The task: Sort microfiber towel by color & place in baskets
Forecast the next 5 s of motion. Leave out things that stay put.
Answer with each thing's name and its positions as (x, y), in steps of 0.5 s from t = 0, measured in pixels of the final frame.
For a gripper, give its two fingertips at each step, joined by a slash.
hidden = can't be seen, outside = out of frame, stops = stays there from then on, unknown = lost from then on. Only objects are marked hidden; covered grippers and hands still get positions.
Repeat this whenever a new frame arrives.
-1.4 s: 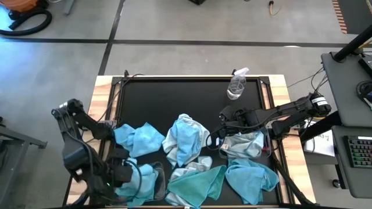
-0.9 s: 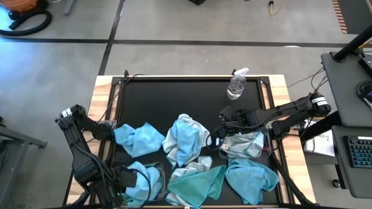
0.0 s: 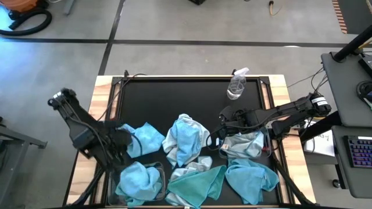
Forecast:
light blue towel: (139, 139) (139, 139) (139, 139) (139, 139) (139, 139) (140, 140) (143, 141) (149, 141) (152, 148) (143, 168) (138, 179)
left gripper: (132, 147)/(118, 160) (134, 143)/(120, 156) (136, 138)/(122, 152) (138, 134)/(125, 149) (137, 133)/(126, 148) (137, 132)/(128, 146) (138, 137)/(133, 144) (141, 139)/(139, 141) (140, 146)/(139, 148) (131, 164)/(129, 167) (124, 176)/(122, 178)

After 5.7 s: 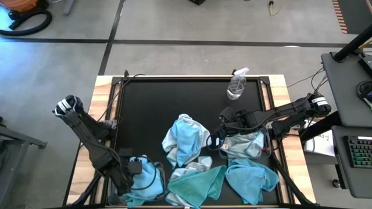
light blue towel: (186, 141) (186, 141) (186, 141) (186, 141) (186, 141) (186, 141) (187, 141) (187, 141) (187, 141) (185, 140) (179, 137)
left gripper: (134, 179)/(133, 181) (134, 179)/(132, 181) (138, 174)/(129, 182) (147, 164)/(136, 175) (160, 147)/(152, 161) (173, 131)/(169, 147) (177, 131)/(173, 146) (181, 131)/(177, 145) (179, 136)/(178, 138) (178, 131)/(178, 133) (173, 125)/(172, 127)

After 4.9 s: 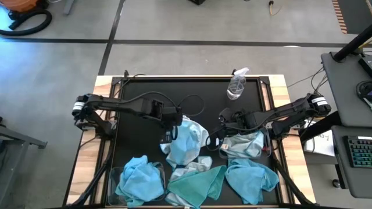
light blue towel: (181, 138) (167, 139) (149, 164) (127, 187) (133, 187) (137, 187) (139, 187) stops
left gripper: (176, 125)/(176, 128) (158, 128)/(157, 130) (136, 159)/(135, 161) (122, 185)/(121, 187) (127, 188)/(126, 190) (131, 189)/(130, 191) (134, 184)/(132, 186) (134, 179)/(132, 182) (135, 179)/(133, 182) (139, 177)/(132, 186) (140, 172)/(132, 184)

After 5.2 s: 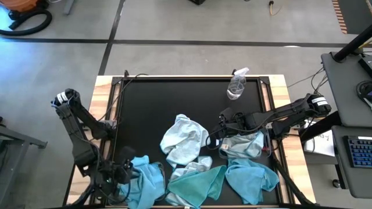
left gripper: (141, 170)/(132, 183) (145, 160)/(134, 173) (145, 135)/(138, 148) (146, 120)/(145, 125) (147, 123)/(147, 125) (150, 123)/(149, 127) (152, 127)/(152, 131) (151, 122)/(151, 125) (147, 112)/(147, 115) (142, 103)/(143, 106) (134, 92)/(136, 94)

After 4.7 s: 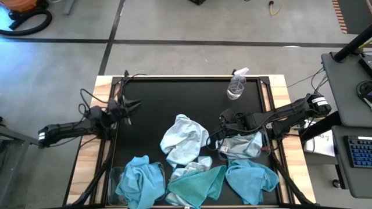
left gripper: (141, 100)/(142, 103) (131, 87)/(133, 89) (133, 92)/(135, 94) (139, 100)/(139, 103) (140, 101)/(140, 104) (143, 103)/(143, 106) (156, 106)/(156, 109) (164, 106)/(164, 109) (171, 108)/(170, 110) (173, 112)/(172, 115) (172, 114)/(171, 117)

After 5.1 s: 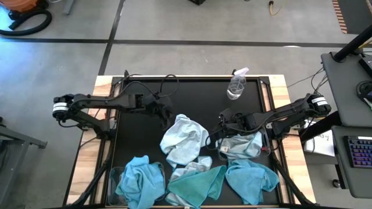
clear basket with pale towels: (244, 145) (244, 145) (244, 145) (246, 139) (241, 135) stops
left gripper: (173, 114)/(171, 117) (174, 115)/(173, 117) (175, 114)/(174, 117) (178, 109)/(177, 112) (178, 109)/(177, 111) (178, 109)/(177, 111) (178, 109)/(177, 111) (178, 109)/(177, 111) (178, 109)/(177, 111) (177, 110)/(176, 113) (175, 111)/(174, 114)
right gripper: (220, 136)/(221, 139) (220, 136)/(221, 139) (219, 136)/(220, 139) (216, 138)/(217, 140) (212, 135)/(214, 139) (212, 134)/(214, 140) (206, 129)/(209, 138) (200, 123)/(203, 136) (193, 119)/(196, 133) (189, 119)/(193, 134) (188, 121)/(192, 135)

